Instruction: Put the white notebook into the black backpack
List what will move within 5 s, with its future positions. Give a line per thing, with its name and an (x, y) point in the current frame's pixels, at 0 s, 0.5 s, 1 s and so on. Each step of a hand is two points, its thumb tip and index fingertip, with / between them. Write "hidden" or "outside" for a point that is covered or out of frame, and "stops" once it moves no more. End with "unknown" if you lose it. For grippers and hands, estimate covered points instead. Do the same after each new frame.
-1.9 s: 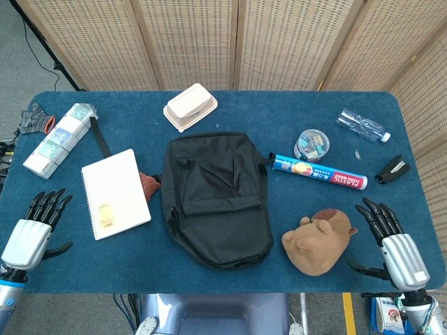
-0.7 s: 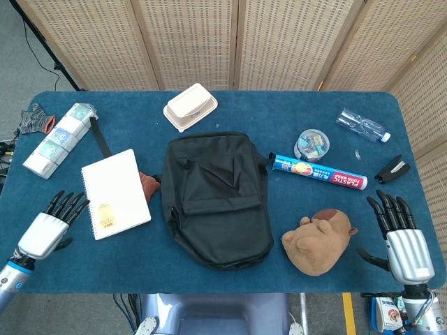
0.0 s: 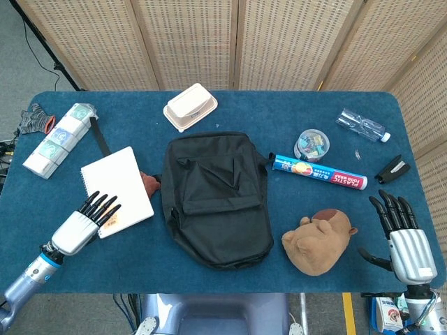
white spiral notebook: (117, 193) (117, 193) (120, 186) (121, 180) (122, 176) (121, 171) (125, 161) (128, 148) (119, 143) (111, 144) (111, 147)
left robot hand: (101, 232)/(120, 205) (102, 228)/(121, 204) (104, 221)/(122, 202) (104, 211)/(118, 192) (105, 204)/(115, 187) (105, 190)/(112, 180) (105, 168)/(112, 157) (103, 149)/(109, 136) (92, 144)/(94, 130) (84, 145)/(85, 130) (85, 149)/(89, 135)
right robot hand: (359, 249)/(369, 197) (358, 250)/(370, 197) (358, 251)/(370, 199) (358, 252)/(368, 199) (354, 256)/(362, 202) (343, 264)/(342, 209) (315, 266)/(301, 215) (290, 271)/(265, 223) (263, 274)/(235, 234) (246, 265)/(223, 233) (241, 253)/(230, 232)

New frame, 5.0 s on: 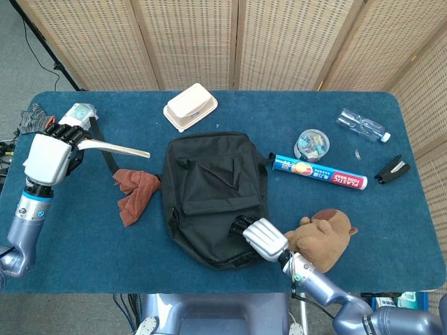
white spiral notebook: (111, 147) (108, 154) (106, 162) (125, 181) (148, 209) (155, 228) (177, 244) (200, 256) (214, 254) (219, 247) (226, 254)
left robot hand: (85, 149)/(89, 135) (80, 156)/(86, 143) (79, 170)/(87, 156) (94, 197)/(106, 179) (115, 225)/(129, 207) (113, 244)/(131, 226) (133, 257)/(154, 241) (159, 265)/(180, 252) (181, 265)/(199, 254) (189, 257)/(205, 247) (193, 259)/(209, 249)
right robot hand: (241, 253)/(230, 232) (238, 246)/(230, 229) (242, 225)/(234, 206) (250, 193)/(245, 174) (254, 176)/(251, 157) (253, 171)/(251, 154) (253, 171)/(251, 154) (254, 173)/(252, 156) stops

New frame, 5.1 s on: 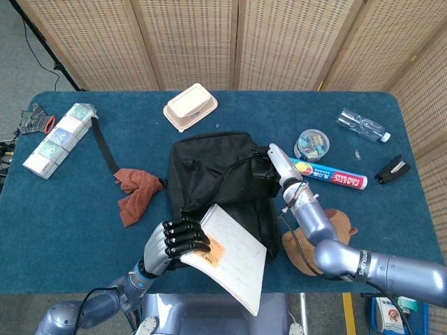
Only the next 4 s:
white spiral notebook: (227, 255) (224, 230) (225, 219) (223, 210) (221, 197) (217, 190) (215, 192) (214, 195) hidden
black backpack: (223, 199) (224, 196) (224, 196) (222, 195) (220, 193) stops
left robot hand: (193, 260)/(210, 249) (198, 242)/(212, 232) (202, 239)/(214, 231) (201, 229)/(211, 220) (202, 217)/(210, 208) (197, 211)/(204, 200) (180, 219)/(189, 200) (154, 224)/(163, 193) (123, 209)/(124, 174)
right robot hand: (253, 175)/(251, 156) (257, 179)/(254, 160) (251, 190)/(249, 173) (249, 196)/(245, 177) (246, 201)/(241, 182) (245, 202)/(241, 184) (248, 202)/(243, 184) (249, 212)/(243, 187) (239, 246)/(228, 198)

